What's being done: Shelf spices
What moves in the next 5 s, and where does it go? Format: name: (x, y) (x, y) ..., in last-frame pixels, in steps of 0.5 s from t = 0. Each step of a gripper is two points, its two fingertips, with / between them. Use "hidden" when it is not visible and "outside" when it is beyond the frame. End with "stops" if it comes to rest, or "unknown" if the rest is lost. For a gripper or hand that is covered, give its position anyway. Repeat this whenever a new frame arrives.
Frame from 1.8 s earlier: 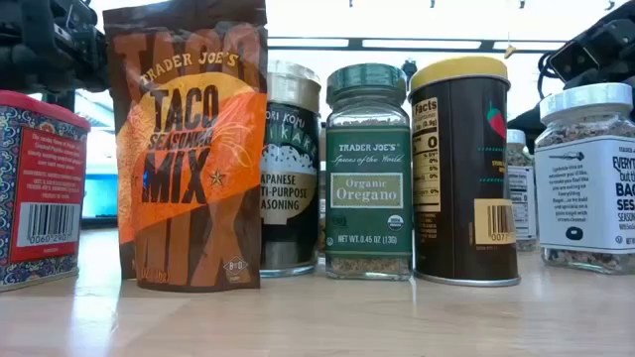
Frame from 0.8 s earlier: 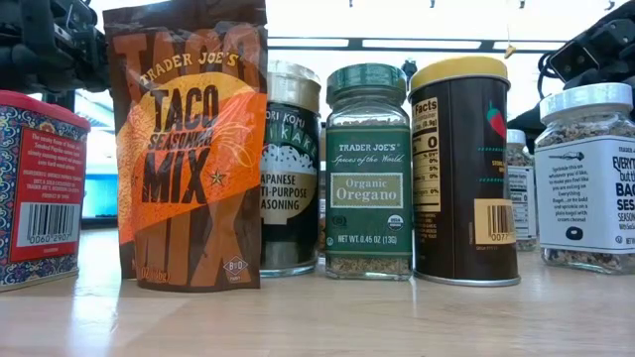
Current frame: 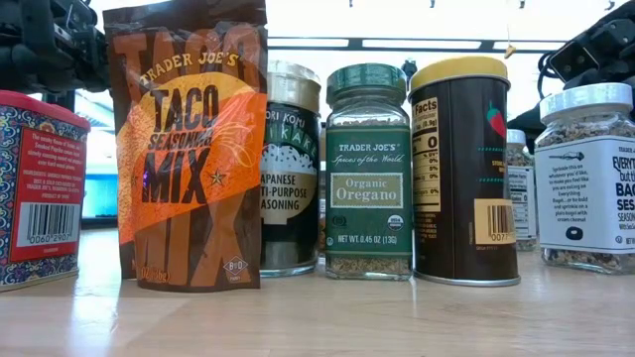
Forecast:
robot's right gripper: (520, 126)/(511, 132) (520, 127)/(511, 132) (520, 127)/(511, 132) (520, 127)/(511, 132) (520, 126)/(511, 132) (518, 118)/(510, 125) (515, 124)/(514, 125) (557, 106)/(557, 106) outside outside (596, 100)/(622, 104)

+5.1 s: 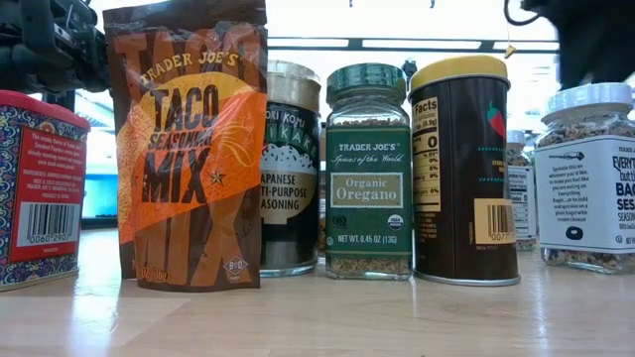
small white-lidded seasoning jar: (510, 189) (510, 189) (493, 188) (490, 183) hidden (376, 36) hidden hidden hidden hidden hidden
robot's right gripper: (562, 101)/(593, 108) (492, 149)/(532, 155) (465, 170)/(503, 174) (467, 203)/(499, 201) (453, 119)/(469, 125) (372, 47)/(376, 55) (369, 88)/(368, 92) (368, 122)/(367, 126) (369, 122)/(367, 127) (368, 88)/(369, 96) (396, 50)/(397, 52)

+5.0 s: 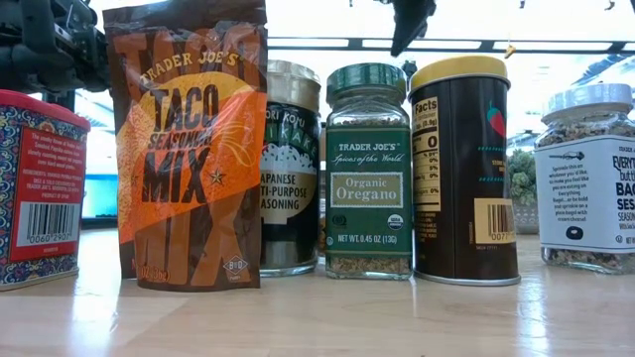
everything bagel seasoning jar: (590, 179) (590, 179) (590, 179) (590, 179) (590, 179) (587, 179) (582, 178) (577, 177) (454, 47) (387, 54) hidden
robot's right gripper: (396, 50)/(397, 52) (441, 22)/(441, 22) (510, 96)/(510, 96) (604, 113)/(587, 124) outside/(616, 180) outside/(554, 180) (605, 207)/(521, 192) (608, 194)/(548, 190) (458, 58)/(438, 68) (379, 64)/(376, 69) (370, 93)/(369, 100)

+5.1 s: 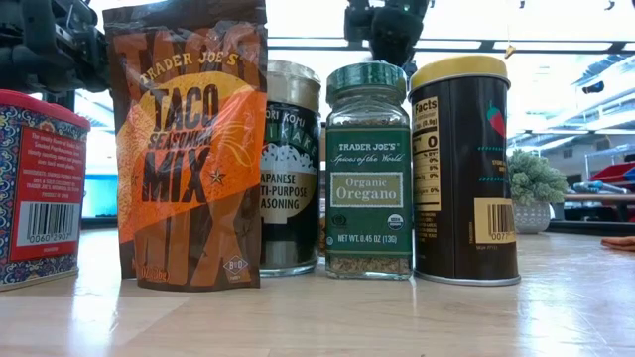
robot's right gripper: (371, 100)/(371, 107) (377, 105)/(376, 111) (376, 102)/(375, 111) (370, 101)/(369, 109) (367, 98)/(362, 105) (370, 99)/(365, 106) (369, 99)/(364, 106) (370, 98)/(364, 107) (371, 94)/(366, 102) (377, 69)/(373, 80) (418, 33)/(415, 50)

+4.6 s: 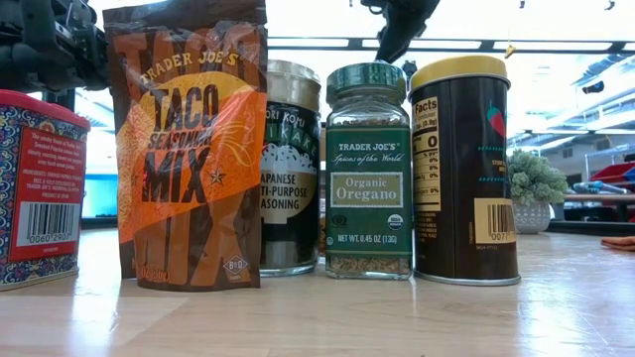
robot's left gripper: (165, 53)/(165, 53) (165, 53)/(165, 53) (165, 53)/(165, 53) (159, 25)/(159, 25) (153, 7)/(150, 2) (165, 30)/outside (164, 28)/outside (167, 41)/outside (166, 37)/outside (185, 10)/outside outside
robot's right gripper: (379, 62)/(375, 73) (430, 23)/(427, 42) (489, 38)/(487, 49) (490, 113)/(489, 116) (473, 149)/(473, 149) (462, 138)/(462, 138) (461, 138)/(461, 138) (461, 137)/(461, 138) (459, 136)/(459, 137) stops

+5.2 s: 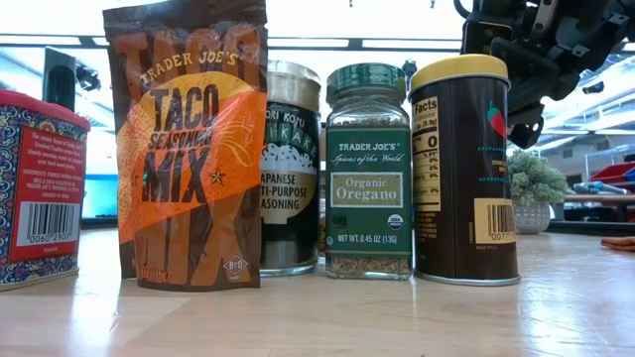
furikake seasoning jar: (279, 169) (279, 169) (279, 169) (279, 169) (279, 169) (281, 168) (284, 166) (285, 145) (282, 94) (278, 42) (276, 62)
robot's left gripper: outside (349, 4)/outside (338, 9)/outside (300, 60)/outside (281, 128)/(271, 73) (276, 157)/(265, 120) (285, 149)/(279, 116) (274, 139)/(263, 103) (285, 58)/(270, 20) (283, 28)/(276, 3) (279, 68)/(277, 54)

